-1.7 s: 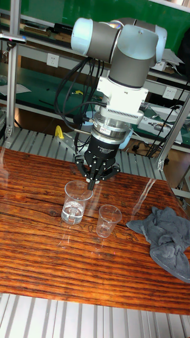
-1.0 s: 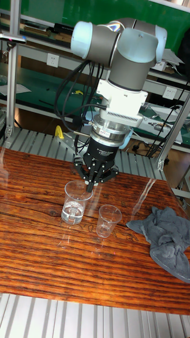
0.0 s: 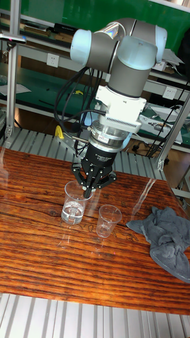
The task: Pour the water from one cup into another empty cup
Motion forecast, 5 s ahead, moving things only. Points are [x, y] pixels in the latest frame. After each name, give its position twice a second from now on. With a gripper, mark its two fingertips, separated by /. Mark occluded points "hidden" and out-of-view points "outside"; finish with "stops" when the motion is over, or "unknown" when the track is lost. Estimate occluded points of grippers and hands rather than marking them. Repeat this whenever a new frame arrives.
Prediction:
black two-finger gripper: [85, 198]/[88, 198] [85, 197]/[88, 198] [85, 197]/[89, 198] [75, 203]/[87, 204] [71, 211]/[82, 213] [68, 214]/[80, 217] [67, 214]/[79, 216] [67, 214]/[78, 216] [68, 215]/[78, 217] stops

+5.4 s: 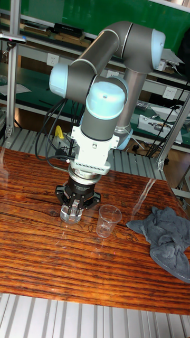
clear mug with handle: [75, 202] [75, 200] [78, 197] [82, 193] [90, 191] [102, 191] [114, 192] [118, 195] [124, 198] [126, 199] [125, 197]
black two-finger gripper: [69, 214]/[77, 216] [69, 212]/[77, 213] [74, 207]/[83, 208] [83, 202]/[91, 202] [93, 198]/[102, 197] [107, 197]/[115, 195] [121, 195]/[129, 194] [126, 197]/[134, 195] [133, 200]/[140, 198] [135, 200]/[142, 198] [134, 199]/[141, 197]

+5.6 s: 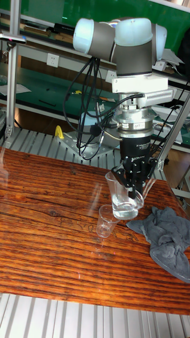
clear mug with handle: [123, 196] [129, 205] [133, 212] [131, 211] [130, 211] [132, 212] [137, 214] [138, 216] [139, 216] [139, 216] [141, 218]
black two-finger gripper: [132, 198]/[140, 196] [139, 207]/[146, 205] [143, 214]/[150, 211] [141, 214]/[148, 211] [139, 214]/[146, 211] [142, 215]/[149, 212] [149, 218]/[155, 214] [151, 219]/[157, 215] [152, 219]/[157, 215] [152, 219]/[157, 215] [154, 220]/[159, 216]

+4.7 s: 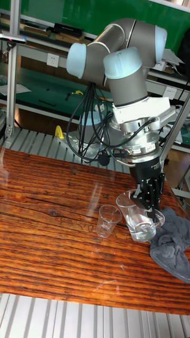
clear mug with handle: [139, 216] [142, 219] [145, 219] [148, 217] [143, 213] [142, 213] [140, 212] [139, 211] [137, 210] [135, 208] [136, 207]
black two-finger gripper: [152, 219]/[157, 214] [155, 221]/[160, 217] [159, 221]/[163, 216] [161, 218]/[165, 214] [156, 215]/[161, 211] [155, 213]/[159, 209] [153, 212]/[158, 207] [152, 210]/[156, 206] [150, 208]/[154, 204] [147, 206]/[152, 202] [147, 205]/[152, 201]

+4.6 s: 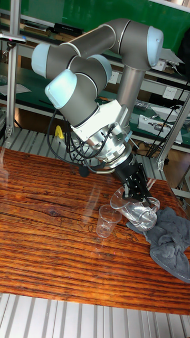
clear mug with handle: [135, 208] [136, 207] [137, 207] [138, 209] [140, 211] [141, 211] [141, 210] [142, 209] [143, 208] stops
black two-finger gripper: [147, 206]/[151, 202] [148, 205]/[152, 200] [149, 204]/[153, 200] [150, 205]/[154, 201] [152, 206]/[156, 202] [153, 206]/[157, 201] [152, 204]/[157, 199] [153, 202]/[157, 198] [153, 201]/[157, 197] [152, 200]/[156, 195] [151, 199]/[156, 194]

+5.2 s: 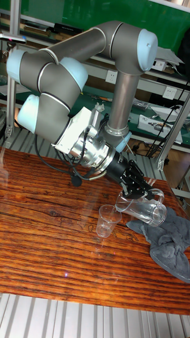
clear mug with handle: [142, 206] [138, 208] [137, 208] [138, 207] [139, 207] [140, 217] [136, 223] [133, 229] [129, 234] stops
black two-finger gripper: [151, 198]/[155, 194] [148, 200]/[152, 196] [148, 203]/[152, 199] [151, 207]/[154, 203] [154, 210]/[157, 206] [156, 222]/[159, 217] [152, 228]/[155, 223] [148, 235]/[152, 229] [145, 241]/[148, 236] stops

